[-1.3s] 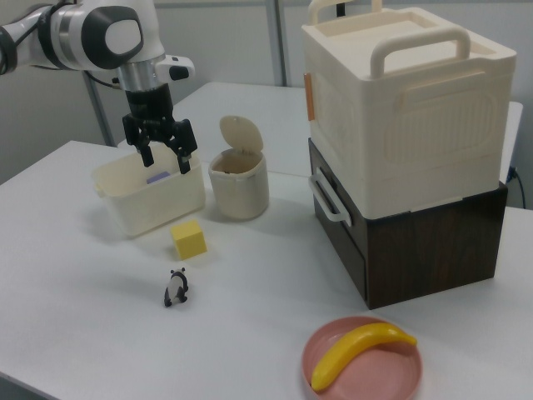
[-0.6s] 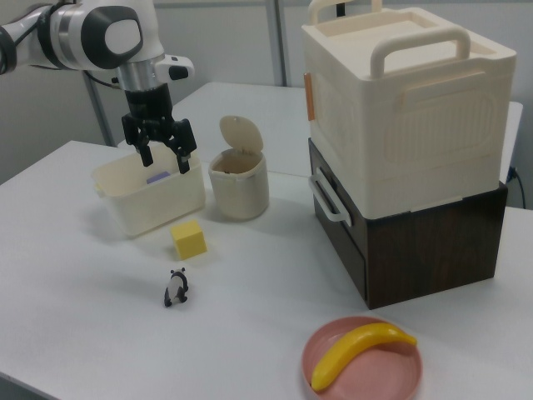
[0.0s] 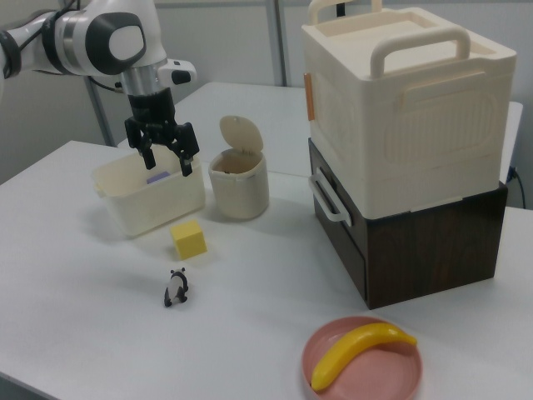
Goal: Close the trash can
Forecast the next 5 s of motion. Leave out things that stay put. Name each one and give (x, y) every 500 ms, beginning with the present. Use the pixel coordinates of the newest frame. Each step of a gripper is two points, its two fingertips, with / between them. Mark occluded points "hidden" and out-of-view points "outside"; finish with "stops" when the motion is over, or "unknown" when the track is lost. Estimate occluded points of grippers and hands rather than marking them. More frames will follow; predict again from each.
cream trash can lid: (242, 134) (242, 134) (242, 134) (241, 135) (241, 135) (241, 136) (239, 143) (236, 156) (235, 163) stops
gripper: (187, 174)/(154, 168) (188, 185)/(153, 181) (200, 167)/(173, 165) (215, 119)/(204, 119) (241, 101)/(234, 100) (241, 111)/(238, 110) (237, 135)/(236, 135) (234, 159)/(234, 159) (230, 159)/(228, 159) (221, 161)/(198, 160) (180, 166)/(150, 164)

